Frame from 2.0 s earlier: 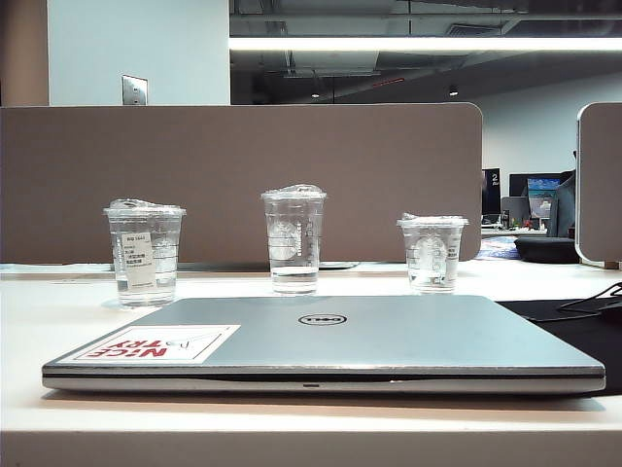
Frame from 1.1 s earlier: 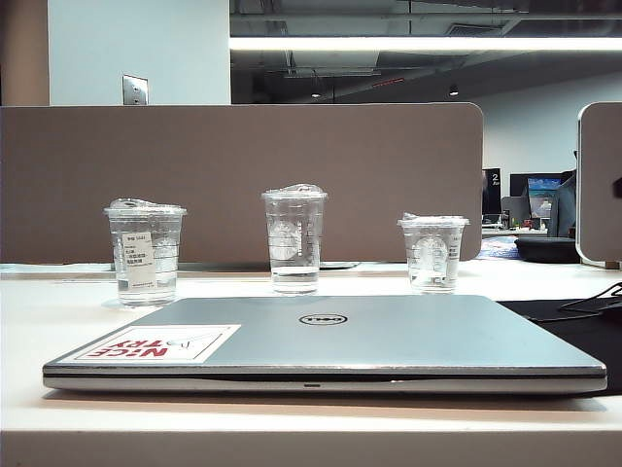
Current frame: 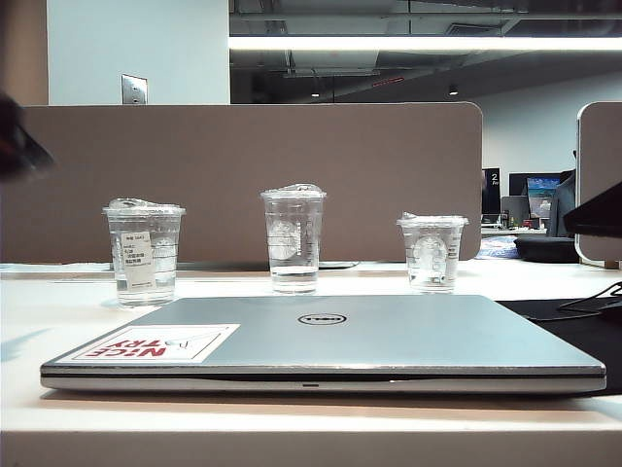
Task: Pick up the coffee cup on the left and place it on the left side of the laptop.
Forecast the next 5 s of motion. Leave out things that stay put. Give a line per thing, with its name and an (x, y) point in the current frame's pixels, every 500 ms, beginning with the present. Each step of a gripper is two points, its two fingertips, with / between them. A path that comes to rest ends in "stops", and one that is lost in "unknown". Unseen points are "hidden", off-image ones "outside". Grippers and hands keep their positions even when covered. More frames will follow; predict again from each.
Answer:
clear plastic cup with label: (146, 253) (146, 253) (152, 252) (161, 250) (163, 250) (163, 250) (163, 250) (154, 241) (137, 222) (85, 207) (46, 245)
robot's left gripper: outside/(46, 151) (82, 252)/(133, 255) (105, 292)/(152, 294) (139, 286)/(183, 289) (144, 285)/(179, 288) (141, 278)/(185, 282) (148, 272)/(191, 278) (158, 272)/(187, 276) (142, 247)/(171, 251) (81, 232)/(116, 236) (33, 286)/(73, 290)

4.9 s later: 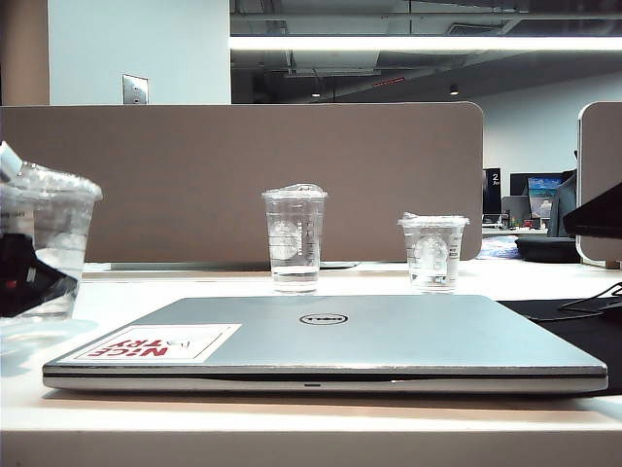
clear plastic cup with label: (46, 242) (47, 255) (52, 263) stops
robot's left gripper: (34, 276)/(74, 280) (32, 298)/(77, 302) (21, 305)/(81, 312) outside/(47, 264) (23, 171)/(27, 171) outside outside outside outside outside outside
robot's right gripper: (567, 226)/(567, 226) (567, 226)/(567, 226) (567, 226)/(567, 226) (567, 226)/(567, 226) (579, 193)/(579, 193) outside outside outside stops

